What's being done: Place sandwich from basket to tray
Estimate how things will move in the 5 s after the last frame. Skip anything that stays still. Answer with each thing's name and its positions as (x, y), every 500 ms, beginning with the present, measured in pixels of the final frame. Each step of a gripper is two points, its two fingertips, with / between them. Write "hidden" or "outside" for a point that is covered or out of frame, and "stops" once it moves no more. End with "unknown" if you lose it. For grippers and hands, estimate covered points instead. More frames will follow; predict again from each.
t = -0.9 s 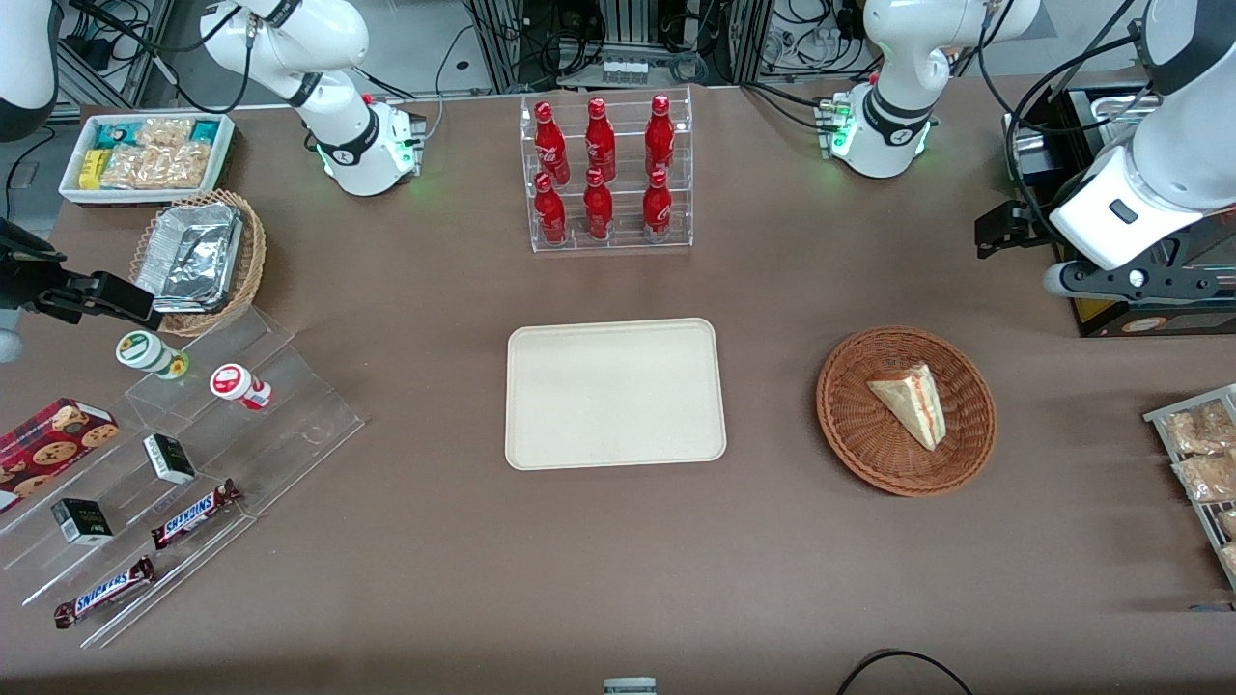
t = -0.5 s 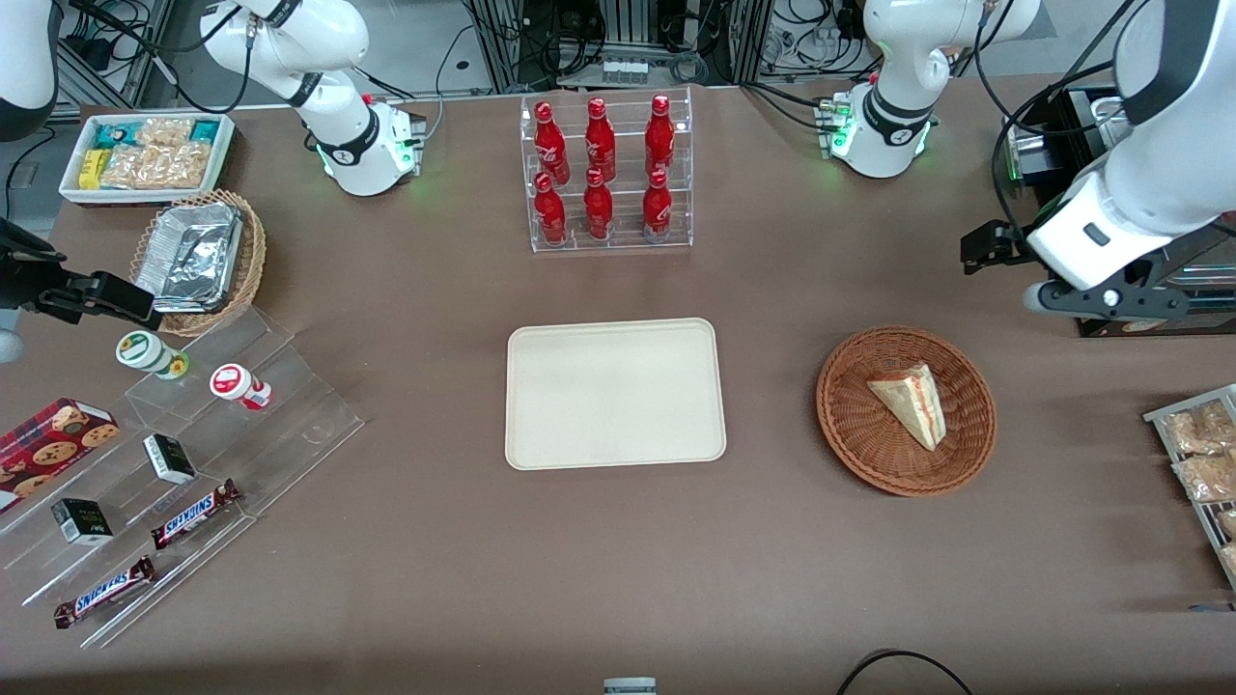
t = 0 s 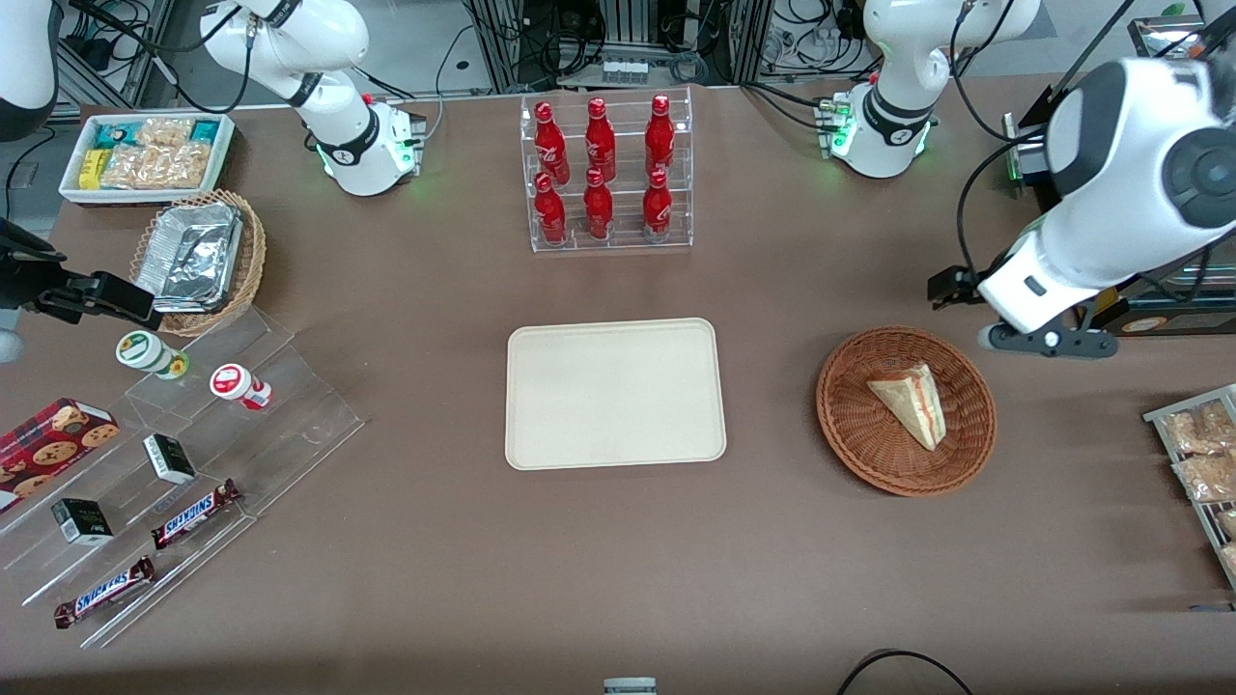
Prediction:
triangular sandwich: (912, 402) (912, 402) (912, 402) (912, 402) (912, 402) (912, 402) (912, 401) (913, 400) (904, 397) (859, 394) (775, 389)
gripper: (939, 304)/(1008, 309) (910, 339)/(971, 344) (907, 349)/(966, 349) (908, 379)/(956, 355) (903, 385)/(947, 357) (894, 392)/(937, 365) (897, 400)/(937, 372) (903, 396)/(925, 380) (909, 388)/(921, 379) (866, 378)/(875, 375) (770, 367)/(779, 366)

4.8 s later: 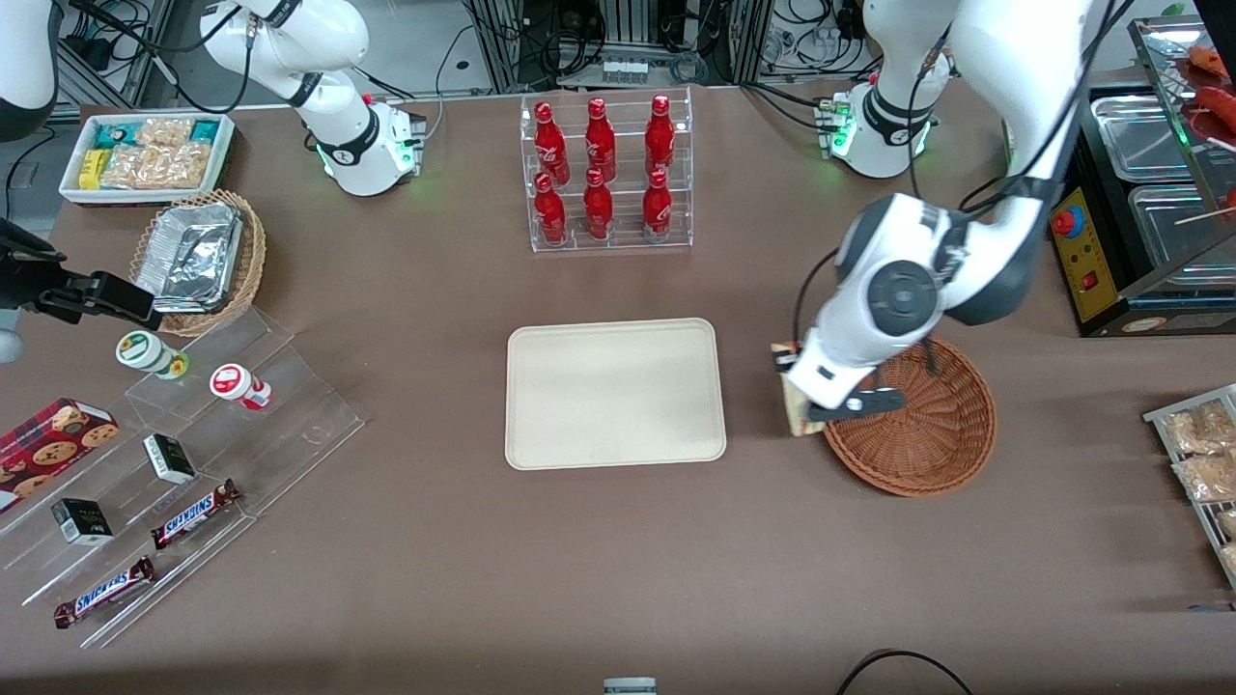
triangular sandwich: (800, 390) (722, 386) (644, 383) (625, 382) stops
gripper: (801, 368)/(811, 367) (707, 367)/(717, 366) (639, 365)/(647, 365) (616, 361)/(625, 360) (622, 368)/(630, 366) (606, 370)/(634, 365) (587, 373)/(641, 361) (626, 372)/(687, 366) (737, 379)/(802, 380) (828, 357)/(897, 363) (940, 315)/(1013, 325)

